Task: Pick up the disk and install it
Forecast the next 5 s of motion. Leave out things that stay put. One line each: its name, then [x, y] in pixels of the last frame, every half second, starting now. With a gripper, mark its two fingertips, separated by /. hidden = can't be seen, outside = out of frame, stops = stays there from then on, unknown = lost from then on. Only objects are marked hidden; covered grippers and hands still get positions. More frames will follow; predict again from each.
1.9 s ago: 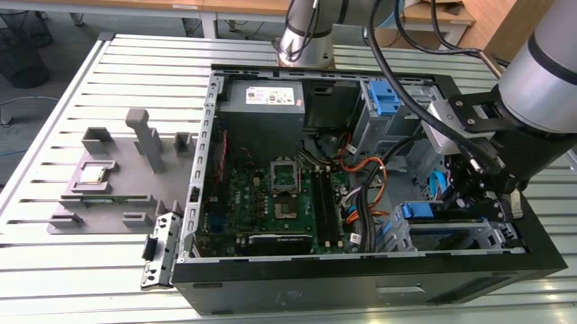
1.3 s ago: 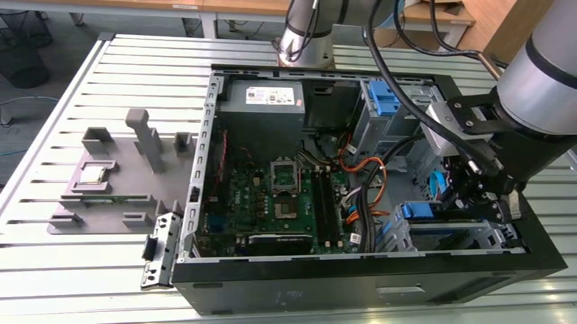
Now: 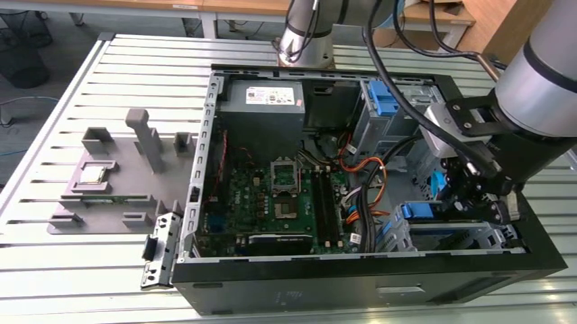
gripper: [445, 199]/[449, 208] [449, 196]/[453, 205] [455, 189]/[460, 198] [457, 187]/[461, 196] [451, 188]/[455, 197] [442, 188]/[446, 197] [443, 188]/[447, 197] [447, 188]/[451, 197] [452, 188]/[456, 197] [457, 188]/[460, 197] [457, 188]/[461, 197]

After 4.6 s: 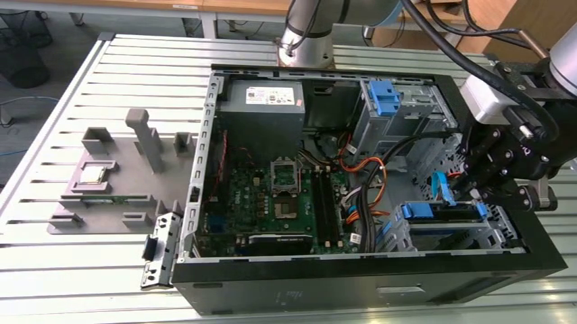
gripper: [457, 188]/[461, 197] [457, 188]/[461, 197] [457, 188]/[461, 197] [458, 187]/[462, 197] [460, 185]/[464, 194] [459, 182]/[463, 191] [456, 177]/[460, 186] [456, 174]/[460, 183] [462, 172]/[465, 181] [469, 169]/[473, 178] [471, 164]/[475, 172]

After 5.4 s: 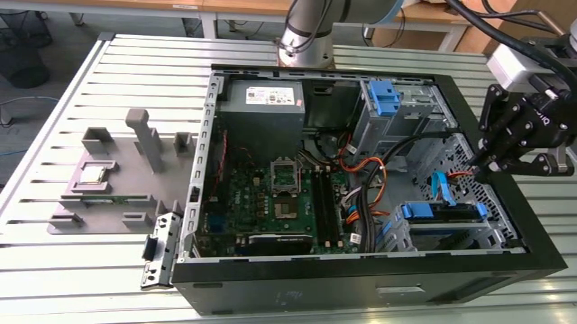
gripper: [475, 164]/[479, 172] [477, 166]/[481, 174] [477, 169]/[481, 177] [477, 171]/[481, 179] [477, 171]/[481, 179] [477, 171]/[481, 179] [479, 175]/[479, 175] [480, 175]/[480, 175] [483, 177]/[483, 177] [485, 178]/[485, 178] [487, 180]/[487, 180]

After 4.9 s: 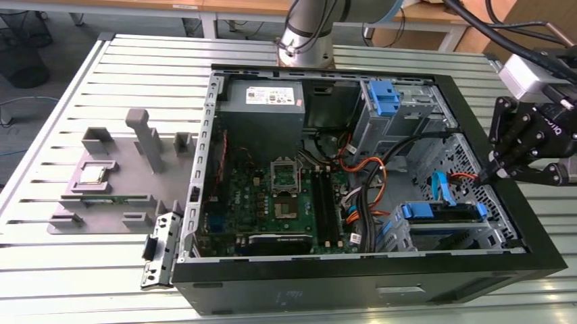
gripper: [486, 179]/[486, 179] [489, 180]/[489, 181] [489, 180]/[489, 180] [496, 174]/[496, 174] [491, 174]/[492, 174] [484, 171]/[484, 171] stops

